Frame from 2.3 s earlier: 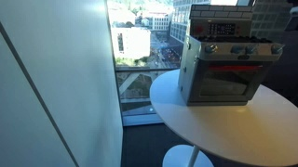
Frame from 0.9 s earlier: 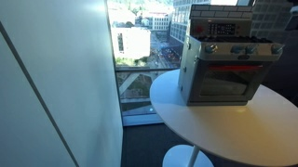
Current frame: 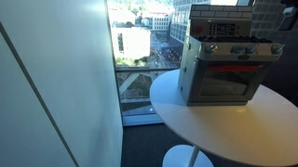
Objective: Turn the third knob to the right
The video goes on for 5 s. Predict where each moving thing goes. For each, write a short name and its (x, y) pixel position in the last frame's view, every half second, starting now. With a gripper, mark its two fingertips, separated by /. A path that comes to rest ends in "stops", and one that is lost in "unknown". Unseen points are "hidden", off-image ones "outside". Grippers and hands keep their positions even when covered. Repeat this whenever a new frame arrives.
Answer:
gripper: outside/(282, 38) outside/(269, 28) (290, 30)/(260, 23) (295, 26)/(265, 20) outside/(270, 20) outside/(270, 22) outside/(269, 24) (294, 37)/(266, 31) (285, 44)/(259, 37) (276, 44)/(253, 36) (267, 46)/(246, 38)

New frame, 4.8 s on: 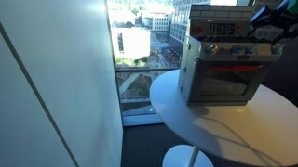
gripper: (270, 45)/(248, 36) (265, 47)/(244, 39) (264, 47)/(244, 38) (262, 46)/(243, 37) (259, 48)/(241, 39) (253, 48)/(244, 43) (250, 47)/(248, 46) stops

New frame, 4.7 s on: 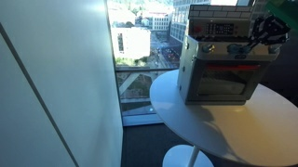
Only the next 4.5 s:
gripper: (251, 48)/(249, 46) (250, 48)/(249, 46) (252, 52)/(247, 46) (257, 55)/(245, 40) (262, 49)/(248, 33) (276, 50)/(254, 37) (296, 54)/(265, 46) outside/(291, 47) outside outside

